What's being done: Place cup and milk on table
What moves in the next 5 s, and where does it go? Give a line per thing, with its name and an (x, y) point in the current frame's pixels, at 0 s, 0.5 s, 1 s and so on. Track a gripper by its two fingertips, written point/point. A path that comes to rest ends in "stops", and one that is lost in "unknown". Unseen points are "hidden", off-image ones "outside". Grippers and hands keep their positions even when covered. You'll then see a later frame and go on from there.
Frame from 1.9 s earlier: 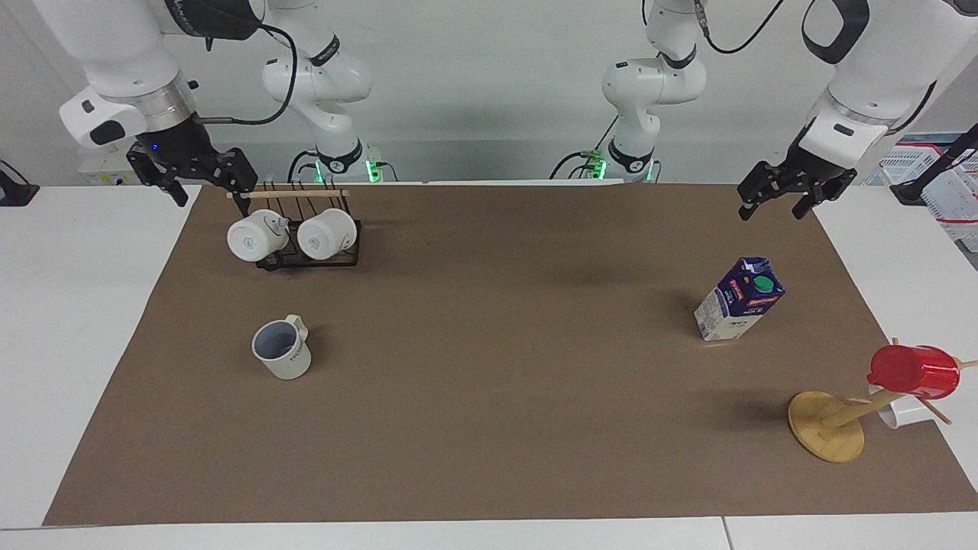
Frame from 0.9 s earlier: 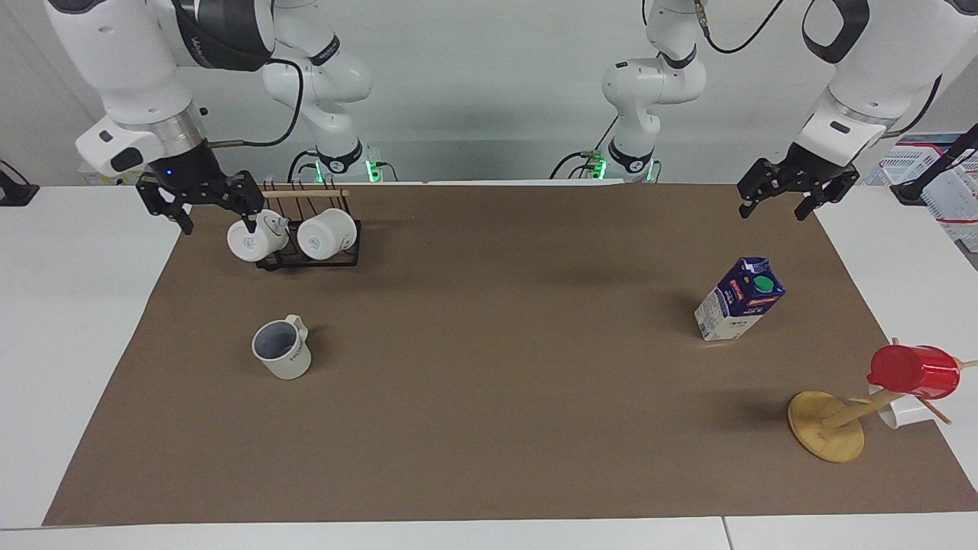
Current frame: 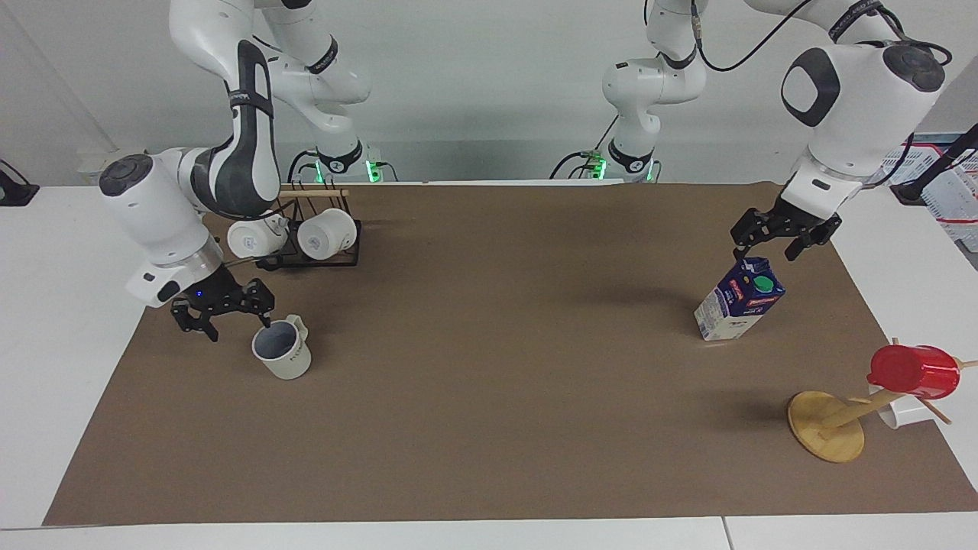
white mug with dark interior: (281, 347) (281, 347) (283, 346) (305, 330) (397, 315) (458, 315) (468, 324) stops
blue and white milk carton: (740, 301) (740, 301) (740, 301) (740, 301) (738, 301) (750, 300) (756, 294) (754, 293) (680, 301) (596, 306) (538, 311)
robot's left gripper: (741, 258)/(789, 257) (743, 278)/(787, 276) (736, 286)/(779, 282) (735, 286)/(778, 283) (744, 289)/(765, 287) (756, 284)/(775, 283) (768, 274)/(788, 272) (760, 272)/(781, 270) (699, 283)/(720, 281) (586, 283)/(606, 281) (529, 293)/(550, 291)
robot's right gripper: (218, 337)/(267, 325) (234, 352)/(279, 340) (255, 352)/(264, 350) (269, 333)/(271, 333) (375, 317)/(377, 317) (440, 312)/(442, 312) (448, 326)/(450, 326) (440, 325)/(456, 323) (360, 288)/(411, 291) (272, 241)/(326, 248) (206, 209)/(258, 216)

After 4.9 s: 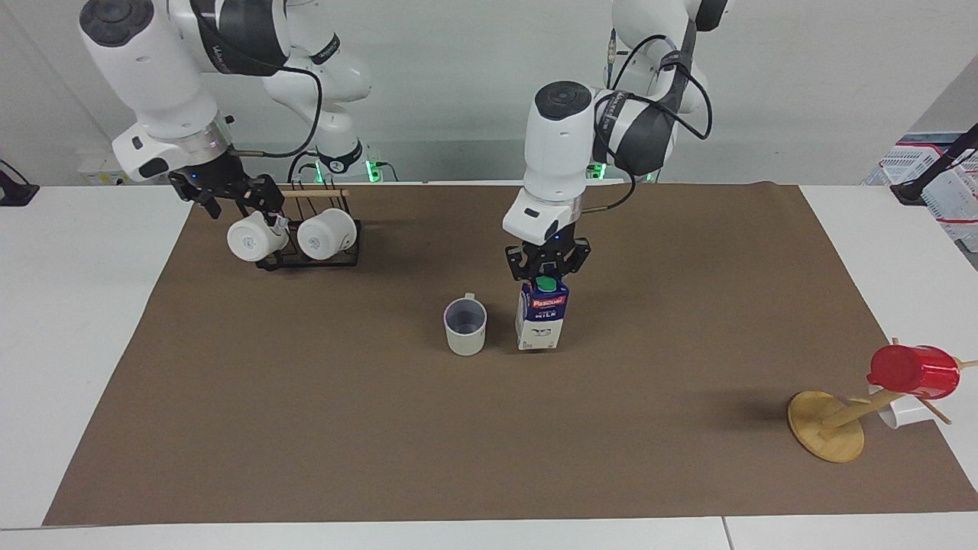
blue and white milk carton: (541, 310) (526, 316) stops
robot's left gripper: (533, 292)/(553, 289) (516, 298)/(536, 295) (511, 298)/(531, 295) (511, 300)/(531, 296) (497, 294)/(544, 287) (533, 262)/(582, 254) (663, 263)/(711, 256) (740, 236)/(787, 231) (773, 214)/(823, 209) (763, 214)/(814, 213) (762, 214)/(813, 213)
robot's right gripper: (217, 214)/(269, 221) (182, 176)/(234, 185) (183, 186)/(238, 192) (184, 189)/(241, 191) (197, 192)/(256, 192) (198, 194)/(256, 195) (198, 194)/(256, 195) (198, 194)/(256, 195) (198, 194)/(256, 195) (198, 198)/(256, 198) (195, 203)/(255, 203)

